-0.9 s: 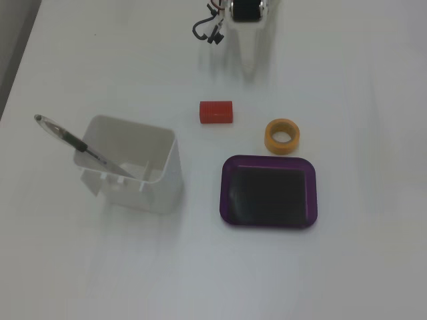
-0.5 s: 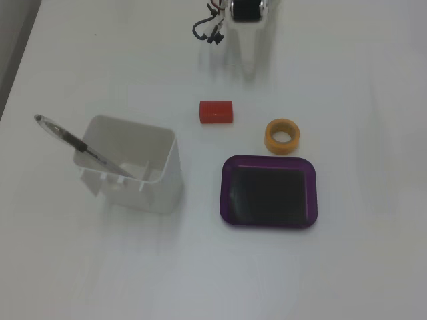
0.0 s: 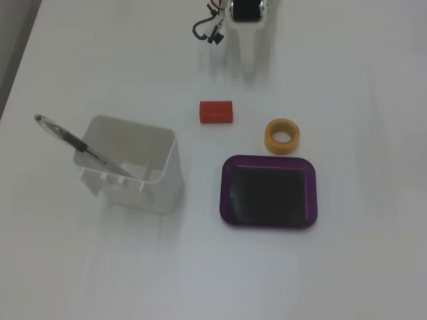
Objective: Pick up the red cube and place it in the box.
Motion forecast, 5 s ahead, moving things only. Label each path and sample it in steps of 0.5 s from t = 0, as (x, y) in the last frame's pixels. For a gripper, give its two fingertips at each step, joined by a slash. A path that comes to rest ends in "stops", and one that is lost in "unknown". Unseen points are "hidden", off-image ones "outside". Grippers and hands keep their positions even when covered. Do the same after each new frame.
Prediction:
red cube: (216, 112) (216, 112) (216, 112) (216, 112) (216, 112) (217, 107) (254, 101) (288, 103) (272, 138) (255, 174) (251, 184)
gripper: (246, 71)/(246, 72) (246, 71)/(246, 71) (229, 44)/(229, 44) (224, 85)/(225, 102) (218, 99)/(218, 119) (214, 104)/(213, 114) (242, 89)/(242, 94) (286, 124)/(288, 129) (251, 180)/(251, 185) (250, 181)/(251, 186) (250, 172)/(251, 182)

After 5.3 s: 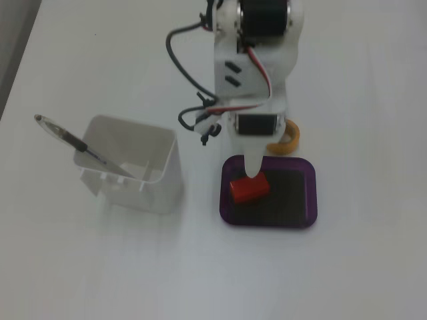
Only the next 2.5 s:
gripper: (252, 159)/(253, 171) (257, 39)/(260, 43) (243, 11)/(244, 18) (242, 50)/(243, 55) (242, 65)/(243, 70) (243, 69)/(243, 70)

